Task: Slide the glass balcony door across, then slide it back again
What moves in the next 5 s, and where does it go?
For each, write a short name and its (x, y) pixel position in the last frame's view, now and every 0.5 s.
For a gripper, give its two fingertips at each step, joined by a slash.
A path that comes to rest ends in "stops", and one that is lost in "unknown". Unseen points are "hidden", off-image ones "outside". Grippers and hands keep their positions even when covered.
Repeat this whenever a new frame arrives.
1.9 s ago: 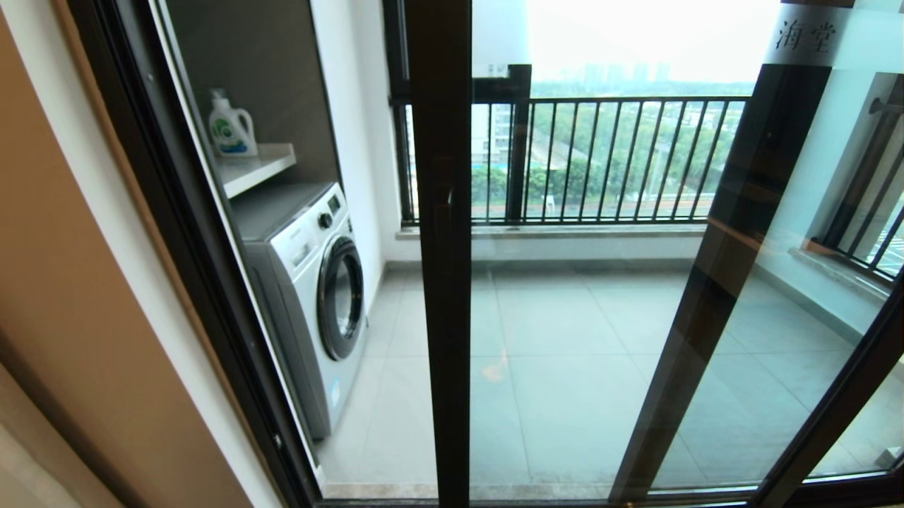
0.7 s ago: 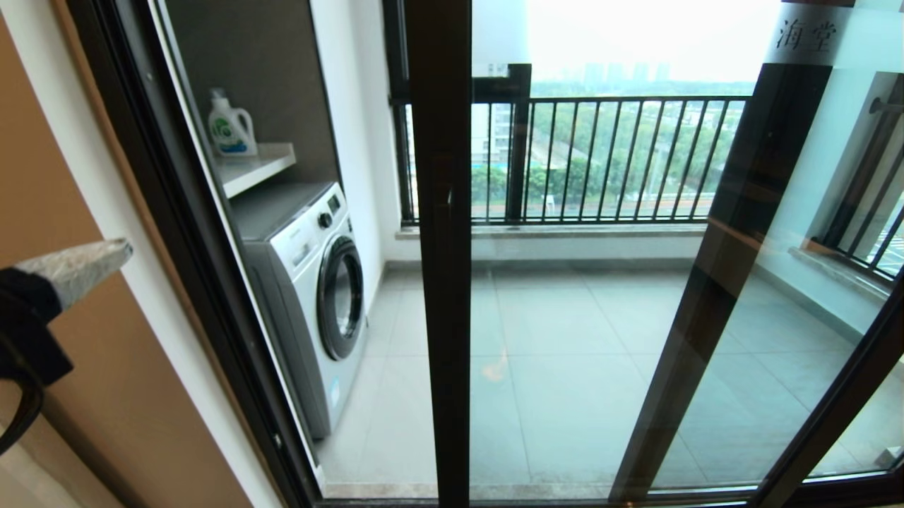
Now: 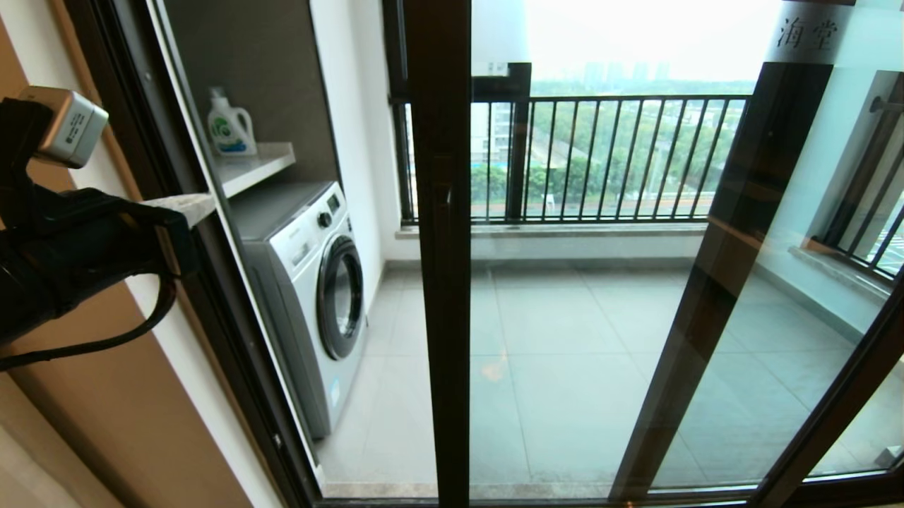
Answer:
robot gripper: (210, 195)/(216, 203) (269, 198)/(273, 206) (343, 190)/(347, 198) (411, 200)/(416, 206) (446, 209)/(452, 214) (461, 212)/(468, 216) (460, 216)/(468, 220) (451, 213)/(458, 217) (446, 212)/(453, 216) (440, 212)/(447, 217) (434, 213)/(441, 217)

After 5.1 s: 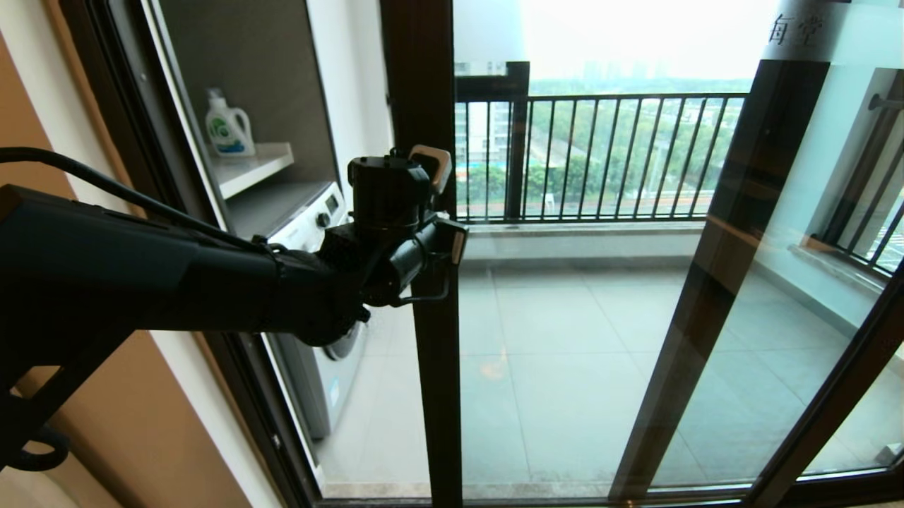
dark-framed sliding glass door: (651, 243) (631, 243) (611, 243) (590, 243) (569, 243) (560, 243) (557, 243) (552, 243) (539, 243) (519, 243) (505, 243)
robot gripper: (434, 213)/(441, 217) (404, 213)/(411, 217) (374, 212)/(381, 216) (347, 212)/(354, 216) (319, 215)/(326, 219) (287, 214)/(294, 219) (280, 207)/(287, 211) (278, 206)/(285, 210) (258, 210)/(266, 214) (229, 215)/(236, 219) (212, 212)/(219, 217)

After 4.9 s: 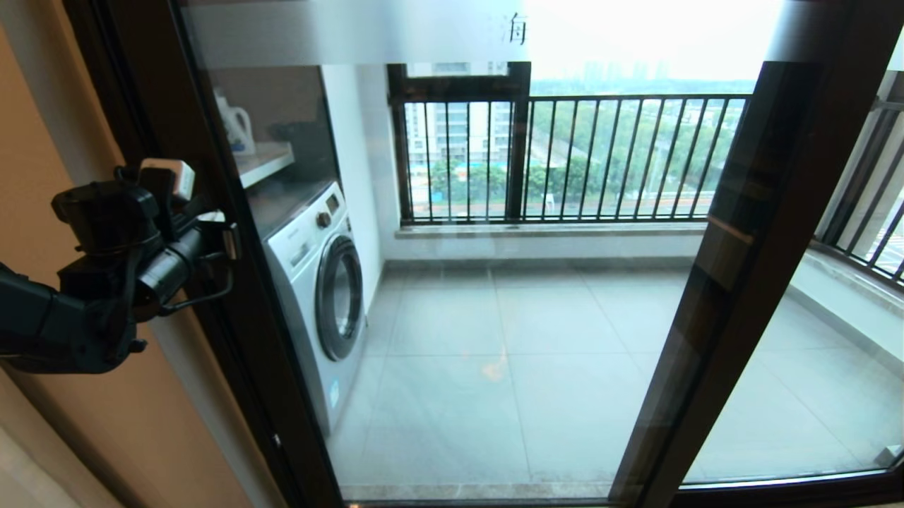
dark-framed sliding glass door: (506, 243) (502, 243) (500, 243) (492, 243) stops
robot gripper: (216, 212)/(223, 216) (202, 214)/(209, 219) (201, 216)/(208, 220) (193, 215)/(200, 219) (184, 216)/(191, 220) (157, 226)/(164, 231) (110, 241)/(116, 250) (49, 315)/(58, 324) (67, 314)/(73, 325) (142, 264)/(148, 273) (151, 257)/(156, 265)

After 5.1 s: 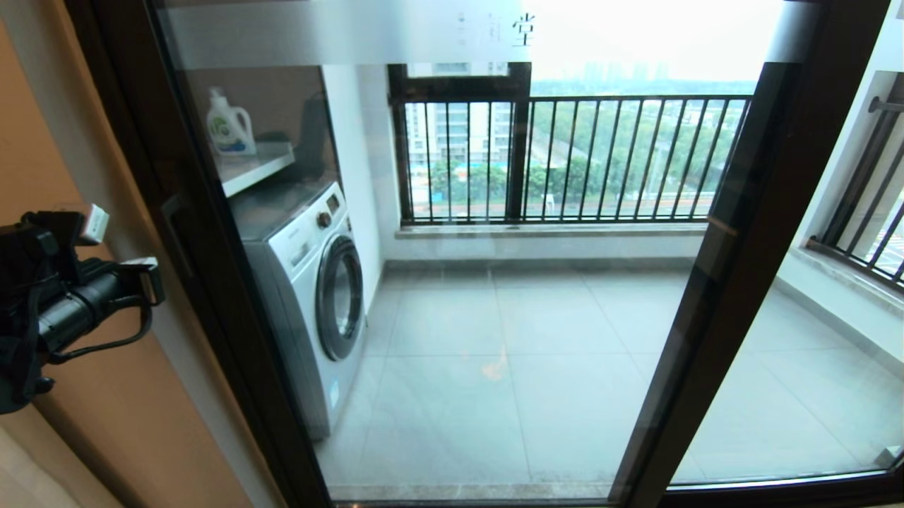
robot gripper: (151, 257)/(157, 264) (137, 252)/(144, 257) (149, 255)/(156, 261) (165, 254)/(172, 260) (180, 252)/(187, 258) (192, 246)/(199, 252) (182, 243)/(189, 248) (167, 246)/(173, 252) (152, 249)/(158, 256) (113, 193)/(120, 201) (171, 153)/(178, 161)

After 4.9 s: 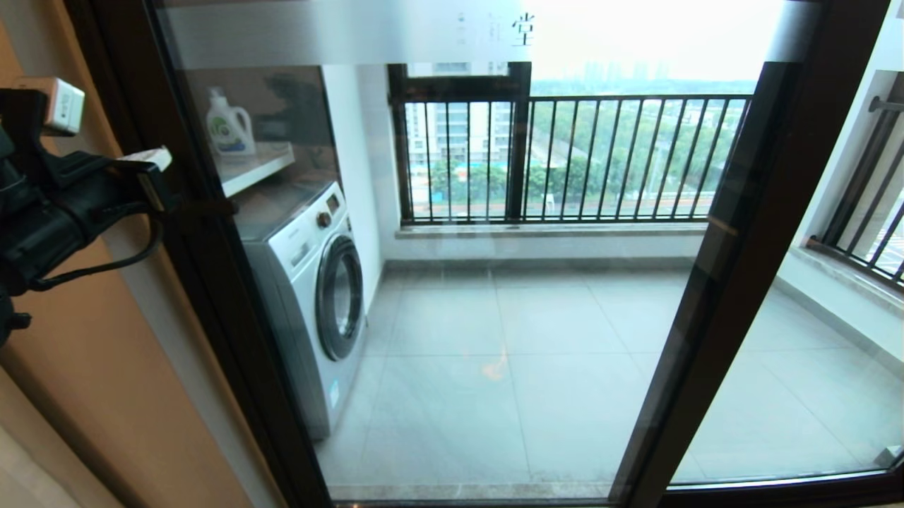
robot gripper: (164, 148)/(171, 157) (214, 183)/(220, 190) (232, 230)/(239, 236) (226, 239)/(233, 246) (219, 246)/(225, 251) (205, 252)/(211, 258) (192, 258)/(197, 264) (171, 260)/(177, 267) (155, 244)/(162, 252) (143, 221)/(150, 228) (138, 217)/(145, 223)

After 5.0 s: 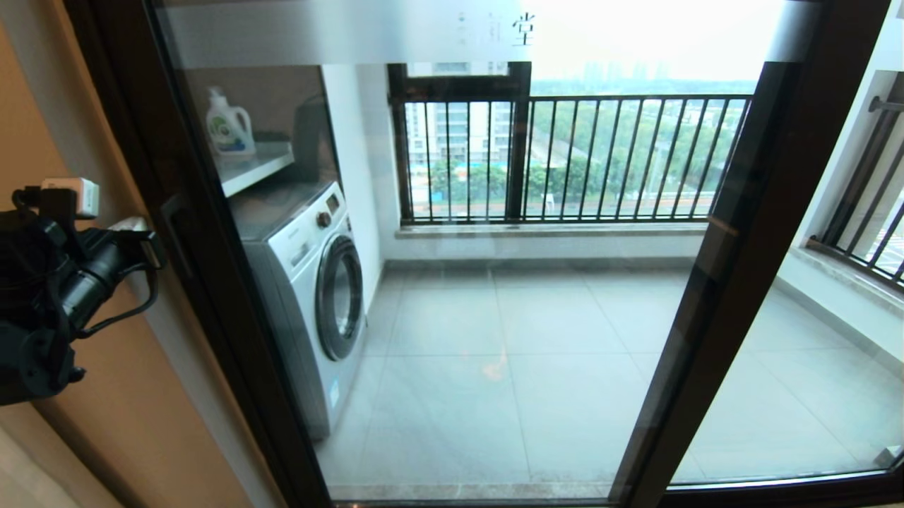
robot gripper: (138, 217)/(145, 223) (141, 214)/(149, 220) (142, 212)/(149, 218) (128, 210)/(135, 217) (135, 202)/(142, 208) (145, 199)/(152, 204) (148, 198)/(155, 203) stops

